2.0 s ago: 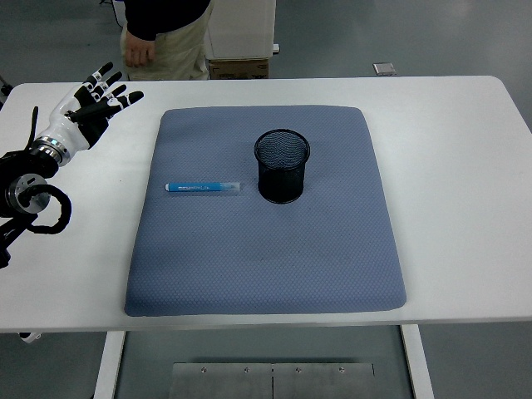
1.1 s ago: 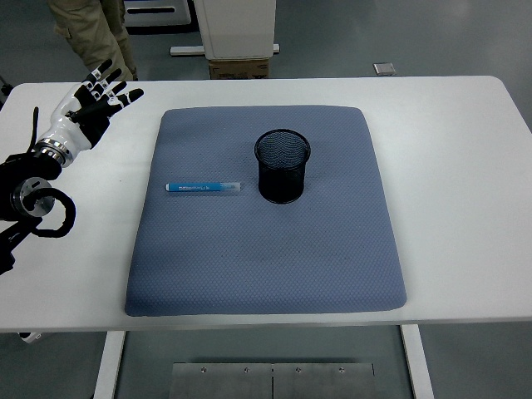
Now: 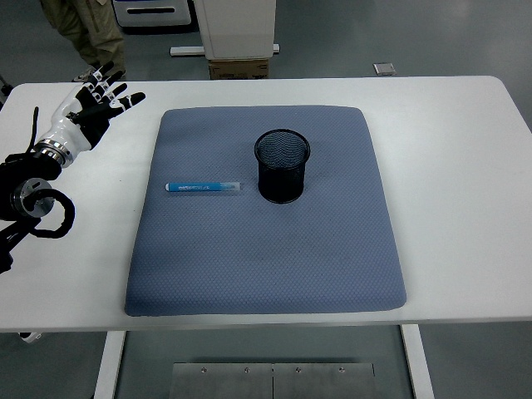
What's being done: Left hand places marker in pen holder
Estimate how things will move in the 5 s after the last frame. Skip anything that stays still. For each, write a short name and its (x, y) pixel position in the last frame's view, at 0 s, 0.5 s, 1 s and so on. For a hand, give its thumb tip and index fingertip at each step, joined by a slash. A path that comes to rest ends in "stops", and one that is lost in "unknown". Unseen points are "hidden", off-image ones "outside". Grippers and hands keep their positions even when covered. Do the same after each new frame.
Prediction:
black and white robot hand: (145, 95)/(112, 63) (178, 114)/(158, 63) (184, 146)/(186, 86) (184, 183)/(208, 127) (176, 190)/(216, 137) (180, 194)/(224, 145) (172, 208)/(220, 163) (178, 207)/(226, 162) (183, 212)/(229, 174) (192, 211)/(230, 186) (200, 208)/(231, 189)

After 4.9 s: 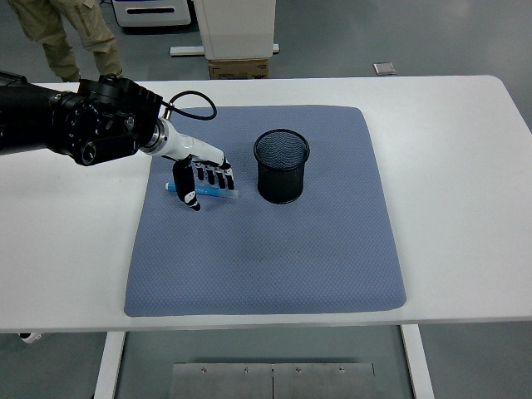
blue marker: (202, 190) (202, 192) (201, 194) (201, 195) (201, 195) (200, 195) (200, 196) (201, 195) (200, 189) (204, 166) (231, 141)
black and white robot hand: (199, 209)/(232, 189) (203, 205)/(228, 192) (205, 203)/(225, 195) (206, 202)/(224, 198) (206, 202)/(222, 200) (205, 202)/(221, 201) (205, 202)/(221, 202) (205, 203)/(219, 203) (205, 195)/(219, 194) (210, 173)/(225, 172) (236, 147)/(252, 144)

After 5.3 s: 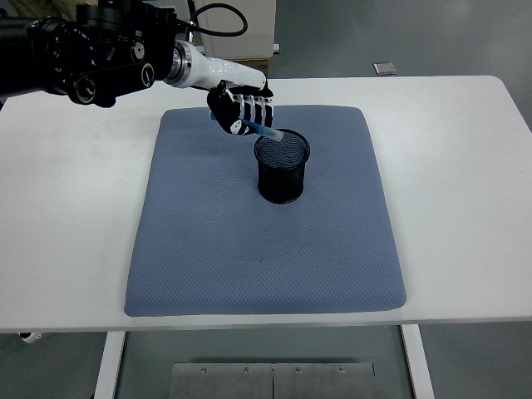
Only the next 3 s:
blue marker: (247, 126) (287, 127) (313, 132) (306, 137) (285, 165) stops
black and white robot hand: (251, 131)/(269, 127) (287, 131)/(309, 124) (312, 134)/(333, 122) (309, 131)/(328, 106) (294, 122)/(311, 47) (255, 68)/(247, 0) (165, 86)/(137, 36)

